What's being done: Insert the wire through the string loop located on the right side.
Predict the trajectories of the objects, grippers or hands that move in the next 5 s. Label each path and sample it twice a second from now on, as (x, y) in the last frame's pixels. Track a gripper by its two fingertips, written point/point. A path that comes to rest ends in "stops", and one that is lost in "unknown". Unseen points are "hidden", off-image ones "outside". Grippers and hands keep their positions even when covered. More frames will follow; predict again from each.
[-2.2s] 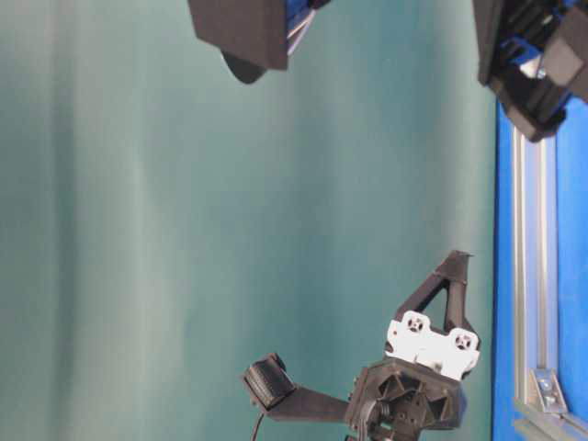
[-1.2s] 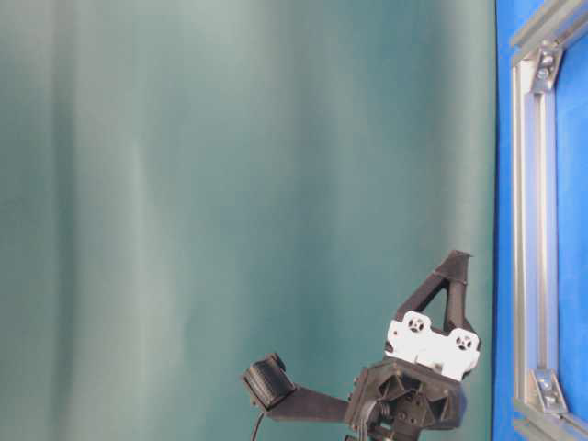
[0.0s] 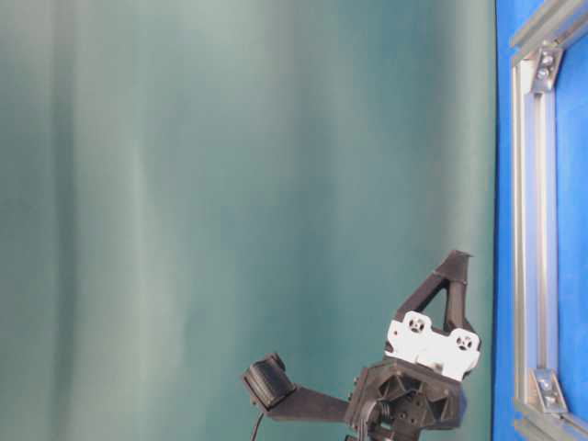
left gripper: (470, 255)/(467, 253) (470, 255)/(467, 253) (470, 255)/(467, 253) (470, 255)/(467, 253) (470, 255)/(467, 253) (470, 255)/(467, 253) (470, 255)/(467, 254) (470, 255)/(467, 254) (487, 244)/(482, 242) (505, 219)/(499, 217) (524, 141)/(517, 140)

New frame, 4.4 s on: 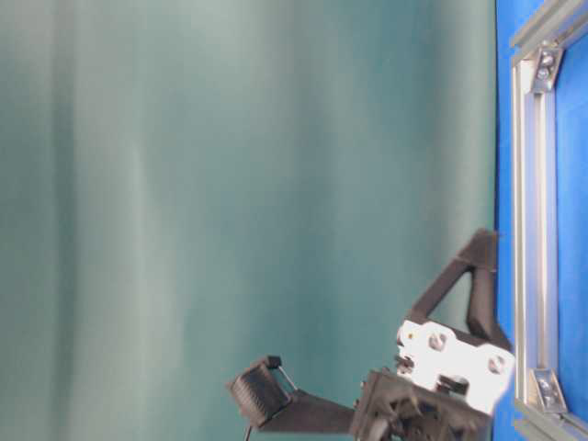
left gripper: (501, 234)/(495, 232) (520, 156)/(514, 155) (540, 78)/(532, 78) (559, 0)/(550, 0) outside outside outside outside outside outside outside

